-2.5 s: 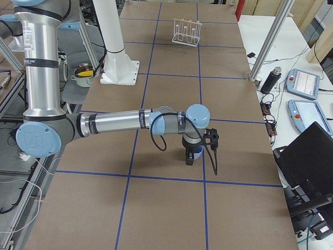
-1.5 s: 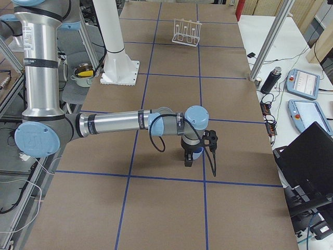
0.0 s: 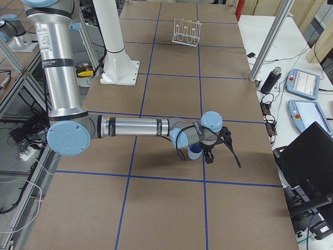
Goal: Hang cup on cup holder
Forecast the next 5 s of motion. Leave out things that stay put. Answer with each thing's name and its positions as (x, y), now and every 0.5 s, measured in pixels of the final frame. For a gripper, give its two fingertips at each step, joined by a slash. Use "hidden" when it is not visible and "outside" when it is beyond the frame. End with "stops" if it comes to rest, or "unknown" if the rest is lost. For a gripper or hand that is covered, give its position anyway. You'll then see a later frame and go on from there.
light blue cup: (195, 152) (195, 152) (195, 152) (195, 149) (196, 137) hidden hidden hidden (181, 36) (175, 25) (170, 20)
robot's left gripper: outside outside outside outside outside outside outside (195, 3)/(196, 3) (195, 5)/(197, 1) (188, 9)/(191, 1) (180, 8)/outside
robot's right gripper: (202, 145)/(207, 160) (197, 144)/(202, 160) (194, 147)/(198, 162) (193, 149)/(196, 160) (195, 148)/(195, 149) (201, 113)/(201, 114) (199, 75)/(199, 75) (191, 56)/(191, 57) (182, 42)/(182, 43) (175, 31)/(176, 32) (167, 24)/(167, 25)

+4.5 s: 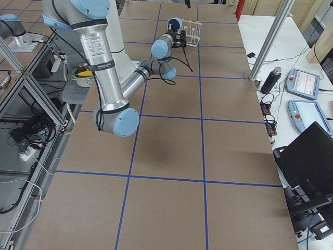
light blue cup: (175, 24) (170, 20) (164, 15) (162, 12) (161, 12) (161, 13) (160, 14) (160, 15) stops
robot's left gripper: (188, 9)/(190, 1) (179, 8)/outside (173, 9)/outside (170, 11)/outside (166, 13)/outside (161, 17)/(164, 2) (158, 18)/(160, 5) (158, 18)/(160, 5) (158, 19)/(160, 6) stops
robot's right gripper: (175, 30)/(175, 31) (166, 24)/(167, 25) (163, 20)/(163, 21) (163, 20)/(163, 20) (162, 20)/(162, 21) (162, 21)/(162, 22) (161, 22)/(162, 23) (161, 23)/(161, 23) (161, 23)/(161, 24) (161, 23)/(161, 24) (159, 20)/(162, 31)

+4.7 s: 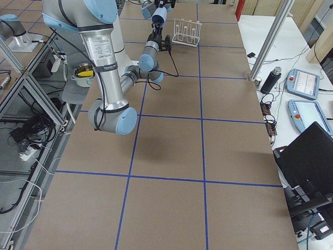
light blue cup: (159, 17) (160, 17) (170, 18) (183, 19) (189, 19) (189, 19) (190, 19) (192, 21) (195, 23) (196, 25) (195, 27)
robot's left gripper: (158, 18)/(160, 8) (158, 18)/(160, 8) (167, 19)/(168, 9) (181, 18)/(181, 12) (188, 17)/(188, 16) (187, 14)/(186, 17) (191, 13)/(189, 17) (194, 15)/(192, 20) (195, 17)/(193, 22) (196, 20)/(194, 25) (195, 22)/(193, 27)
robot's right gripper: (160, 21)/(161, 26) (160, 24)/(163, 37) (173, 51)/(177, 65) (200, 81)/(204, 96) (223, 111)/(230, 124) (211, 132)/(217, 146) (203, 141)/(209, 156) (201, 142)/(207, 158) stops

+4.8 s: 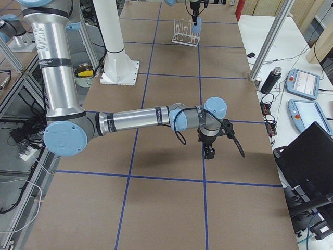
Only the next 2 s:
light blue cup: (196, 26) (194, 31) (192, 36) stops
robot's left gripper: (195, 21)/(194, 26) (194, 20)/(192, 27) (195, 12)/(193, 18) outside/(194, 1) outside
robot's right gripper: (201, 141)/(207, 157) (200, 141)/(205, 157) (196, 143)/(202, 158) (194, 147)/(198, 164) (189, 154)/(191, 171)

